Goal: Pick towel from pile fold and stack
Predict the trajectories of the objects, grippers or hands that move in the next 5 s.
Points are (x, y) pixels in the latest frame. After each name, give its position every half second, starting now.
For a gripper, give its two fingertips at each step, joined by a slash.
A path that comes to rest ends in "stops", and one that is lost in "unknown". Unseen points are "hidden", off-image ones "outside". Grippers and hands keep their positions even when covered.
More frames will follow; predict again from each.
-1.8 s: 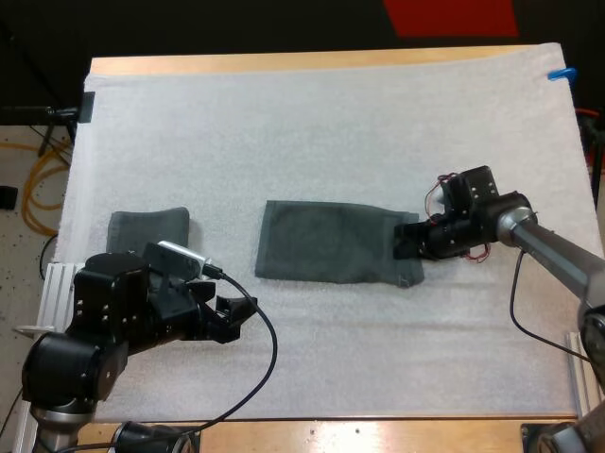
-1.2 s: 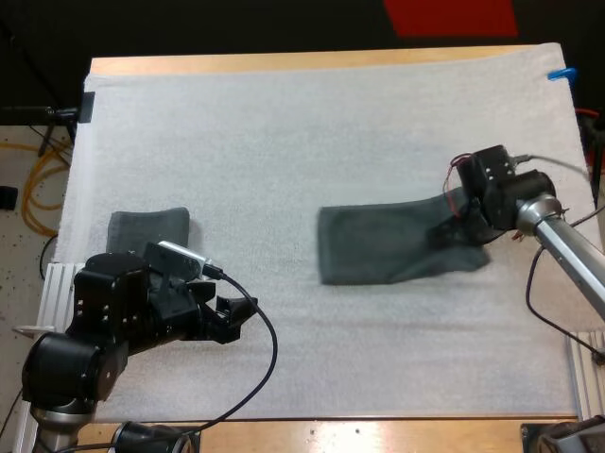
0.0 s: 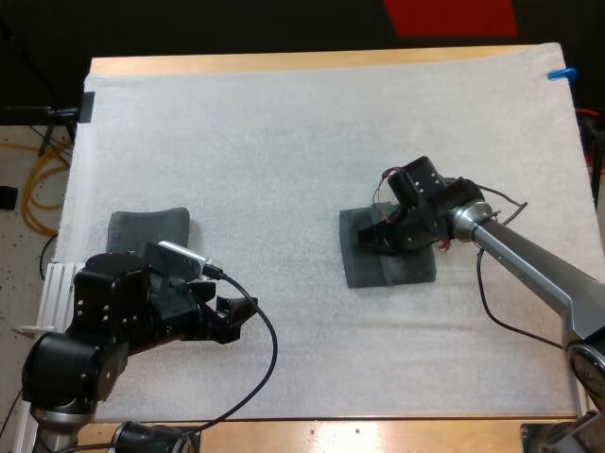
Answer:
robot's left gripper: (233, 322)/(228, 270) (233, 322)/(228, 270) (233, 322)/(228, 270) (233, 322)/(228, 270) (233, 320)/(228, 269) (233, 317)/(228, 265) (235, 311)/(228, 259) (273, 263)/(265, 214) (338, 267)/(330, 223) (350, 265)/(338, 226) (359, 270)/(347, 231)
robot's right gripper: (381, 247)/(380, 245) (373, 251)/(352, 206) (362, 275)/(338, 232) (345, 302)/(318, 261) (351, 269)/(322, 224) (427, 258)/(402, 207) (487, 279)/(465, 225) (488, 279)/(464, 226) (488, 280)/(464, 227) (491, 286)/(466, 233) (491, 286)/(466, 233)

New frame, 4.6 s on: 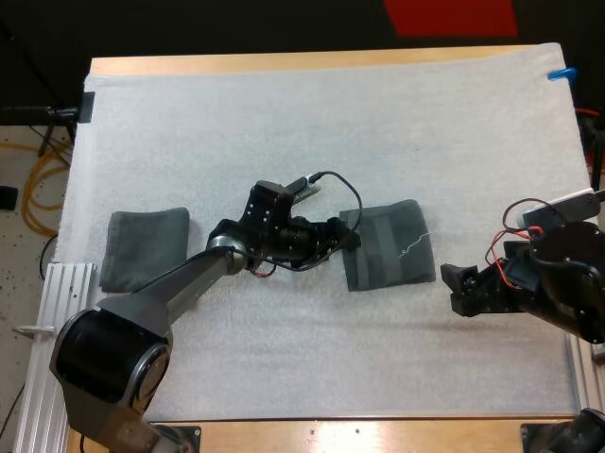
dark grey towel: (387, 246) (387, 246) (388, 246) (389, 245) (280, 210) (182, 223) (154, 225) (148, 236) (149, 238) stops
robot's left gripper: (350, 264)/(338, 226) (364, 273)/(351, 234) (377, 271)/(365, 233) (370, 253)/(370, 251) (301, 201)/(301, 199) (179, 212)/(179, 210) (137, 217)/(138, 214) (126, 227)/(126, 223) (116, 242)/(118, 213) (142, 265)/(144, 237) (144, 267)/(146, 239)
robot's right gripper: (491, 286)/(466, 233) (491, 286)/(466, 233) (491, 286)/(466, 233) (491, 286)/(466, 233) (491, 286)/(466, 233) (491, 286)/(466, 233) (490, 287)/(465, 233) (446, 288)/(427, 234) (436, 293)/(417, 238) stops

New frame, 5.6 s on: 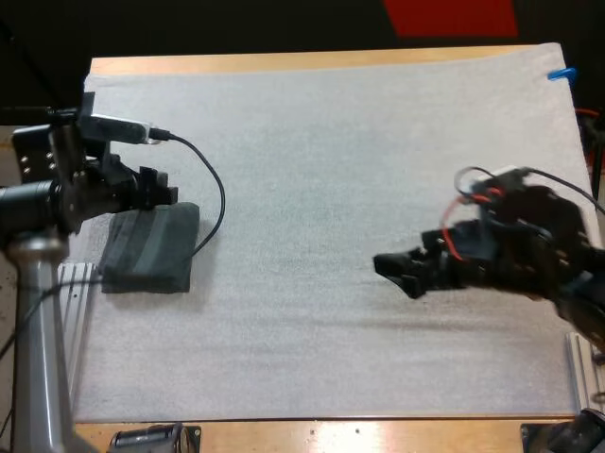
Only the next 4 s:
robot's left gripper: (145, 192)/(139, 155) (134, 189)/(123, 150) (148, 197)/(144, 159) (107, 247)/(96, 215) (103, 370)/(91, 351) (121, 395)/(111, 369) (138, 332)/(127, 309) (144, 337)/(135, 313) (144, 337)/(135, 313)
robot's right gripper: (417, 279)/(395, 224) (464, 204)/(450, 149) (574, 196)/(570, 137) outside outside (592, 345)/(602, 315) (575, 321)/(581, 290) (563, 334)/(566, 298) (563, 334)/(566, 298)

